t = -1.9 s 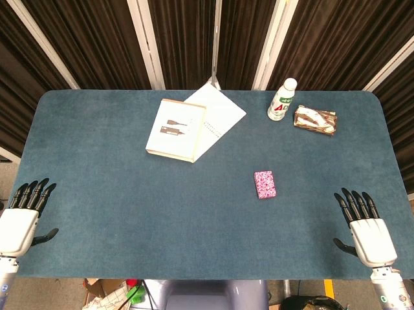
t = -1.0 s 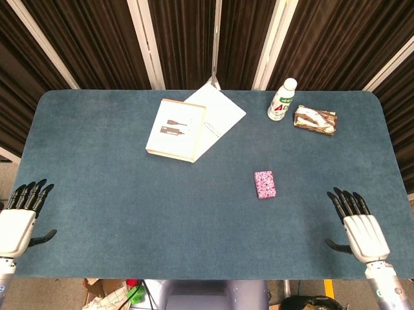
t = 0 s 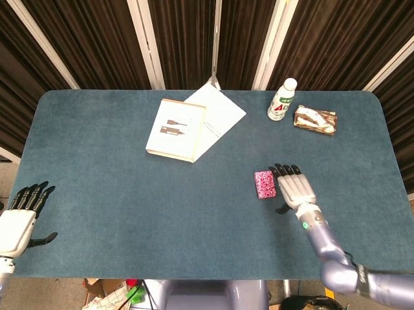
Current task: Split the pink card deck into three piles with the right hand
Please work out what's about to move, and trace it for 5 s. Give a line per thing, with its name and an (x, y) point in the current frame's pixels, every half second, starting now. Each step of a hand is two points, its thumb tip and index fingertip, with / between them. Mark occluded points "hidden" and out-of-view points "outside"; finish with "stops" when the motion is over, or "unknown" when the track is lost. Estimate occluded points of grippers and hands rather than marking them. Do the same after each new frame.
pink card pile: (265, 184) (265, 184) (265, 184) (265, 184) (265, 184) (265, 184) (264, 185) (264, 184) (271, 182) (282, 183) (286, 182)
right robot hand: (276, 210)/(269, 167) (270, 200)/(267, 163) (265, 200)/(263, 163) (263, 198)/(263, 163) (263, 200)/(265, 166) (264, 200)/(266, 168) (262, 200)/(265, 169) (261, 199)/(264, 169) (268, 197)/(272, 167) (280, 198)/(284, 168) (284, 198)/(285, 166)

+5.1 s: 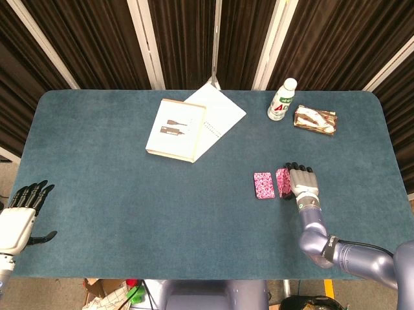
pink card pile: (264, 185) (264, 185) (264, 185) (264, 185) (265, 187) (265, 187) (262, 186) (256, 187) (238, 195) (227, 201) (227, 198)
right robot hand: (284, 198)/(285, 166) (275, 199)/(274, 165) (265, 204)/(263, 167) (261, 203)/(257, 169) (263, 203)/(261, 172) (263, 203)/(261, 172) (261, 202)/(259, 172) (254, 204)/(253, 173) (237, 211)/(234, 180) (230, 218)/(225, 185) (247, 218)/(238, 182)

